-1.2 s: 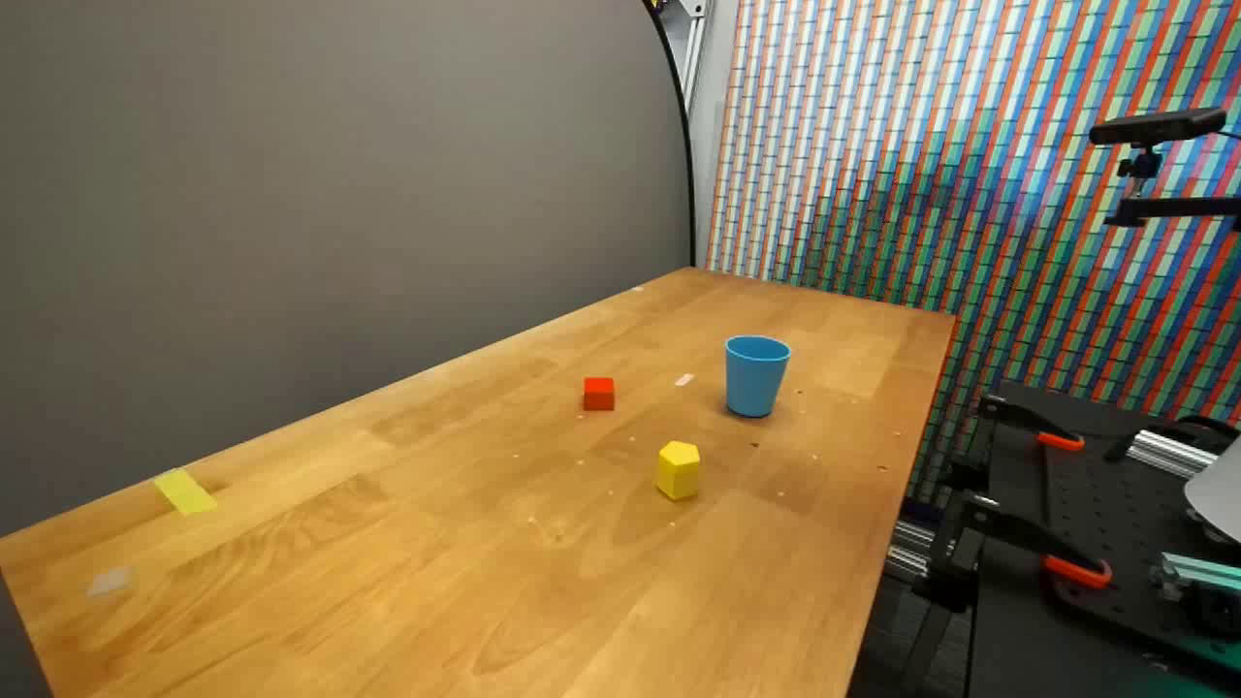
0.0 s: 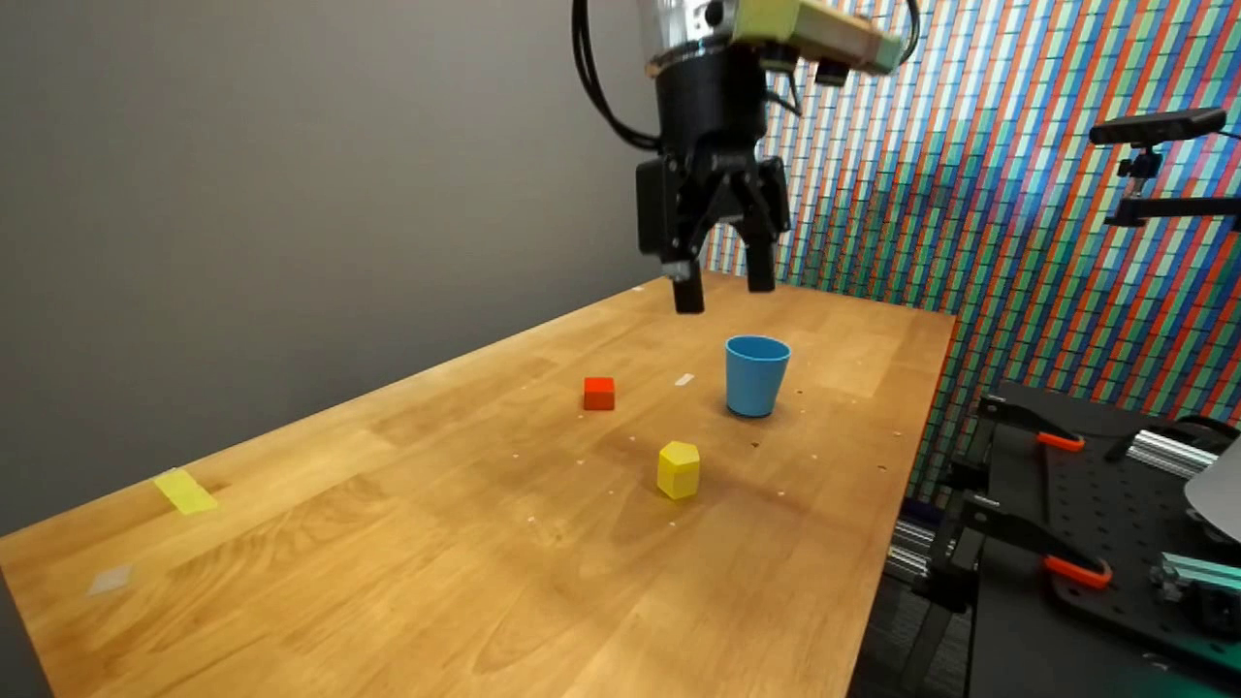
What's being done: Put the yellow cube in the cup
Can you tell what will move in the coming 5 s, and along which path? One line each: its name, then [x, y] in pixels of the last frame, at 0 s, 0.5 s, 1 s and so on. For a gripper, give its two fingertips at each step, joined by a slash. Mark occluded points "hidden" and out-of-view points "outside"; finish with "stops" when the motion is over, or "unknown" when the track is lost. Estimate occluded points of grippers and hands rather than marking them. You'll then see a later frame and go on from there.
yellow block: [679, 469] [679, 469] [679, 469] [679, 469] [672, 457] [655, 432] [670, 322] [733, 294] [768, 290] hidden hidden
gripper: [758, 292]/[694, 313] [742, 384]/[681, 416] [756, 433]/[706, 481] [728, 444]/[681, 497] [702, 448]/[682, 474] [681, 431]/[665, 450] [685, 324]/[662, 335] [771, 294]/[744, 303] [789, 291]/[763, 298] [782, 309]/[748, 316] [791, 298]/[718, 314]

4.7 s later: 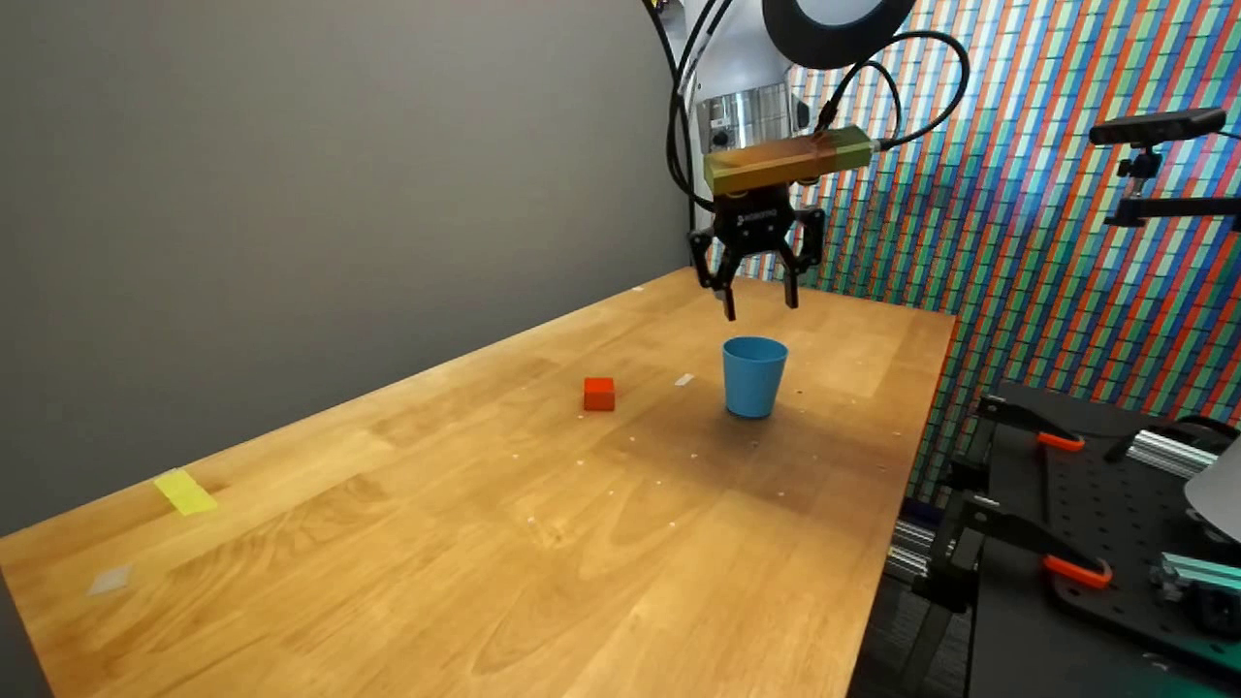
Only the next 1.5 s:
gripper: [788, 306]/[734, 318] [790, 286]/[716, 303] [854, 195]/[799, 219] unknown

